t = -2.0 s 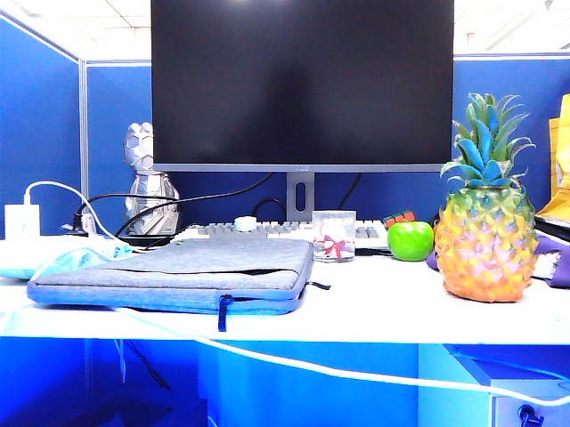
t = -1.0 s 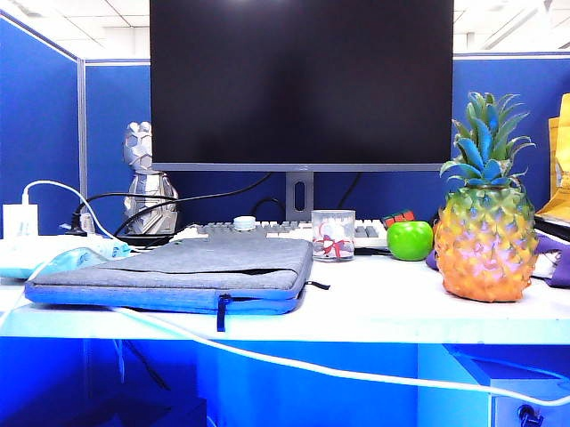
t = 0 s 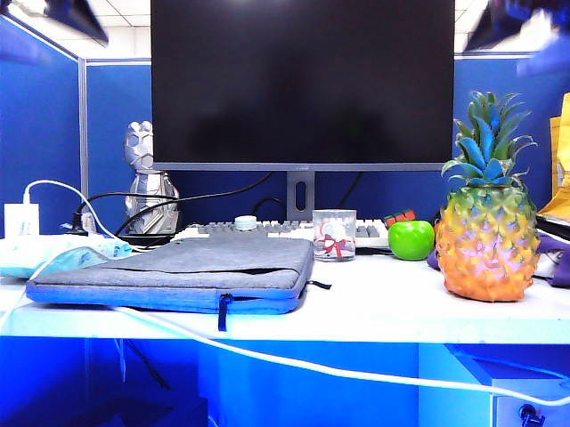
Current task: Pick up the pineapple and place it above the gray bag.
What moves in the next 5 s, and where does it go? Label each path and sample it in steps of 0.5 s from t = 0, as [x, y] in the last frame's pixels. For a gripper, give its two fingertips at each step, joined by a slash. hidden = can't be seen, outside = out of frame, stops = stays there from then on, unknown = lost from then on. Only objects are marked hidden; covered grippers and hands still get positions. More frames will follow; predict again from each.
pineapple: [486, 210] [484, 210] [480, 210] [461, 203] [435, 184] [356, 99] [279, 119] [226, 162] [212, 194] [213, 197] [215, 198]
robot's left gripper: [51, 58]/[107, 39] [54, 75]/[110, 57] [57, 77]/[112, 57] [59, 79]/[114, 57] [59, 80]/[113, 58] [58, 82]/[113, 61] [39, 76]/[98, 63] [31, 81]/[91, 69] [29, 93]/[89, 80] stops
robot's right gripper: [468, 45]/[525, 62] [464, 102]/[518, 118] [452, 124]/[502, 146] [441, 142]/[459, 152] [443, 134]/[451, 138] outside/[375, 2] [290, 57]/[295, 62] [227, 116]/[233, 119] [208, 143]/[213, 144] [203, 143]/[209, 144] [181, 145]/[224, 156]

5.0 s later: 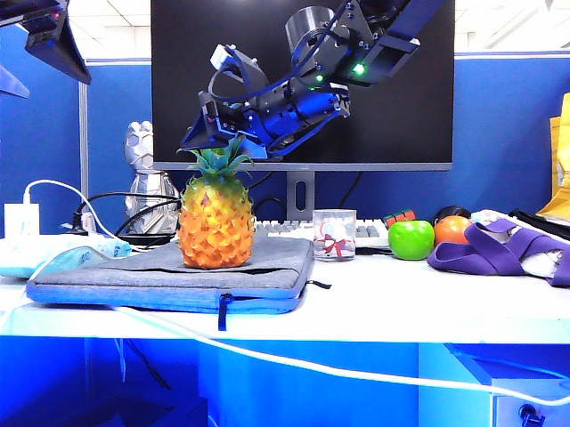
robot's left gripper: [29, 94]/[89, 81] [31, 94]/[91, 80] [32, 95]/[92, 80] [29, 82]/[89, 65] [14, 5]/outside outside outside outside outside outside outside
robot's right gripper: [181, 145]/[224, 156] [193, 142]/[235, 153] [204, 134]/[245, 148] [224, 92]/[264, 113] [277, 53]/[319, 82] outside outside outside outside outside outside

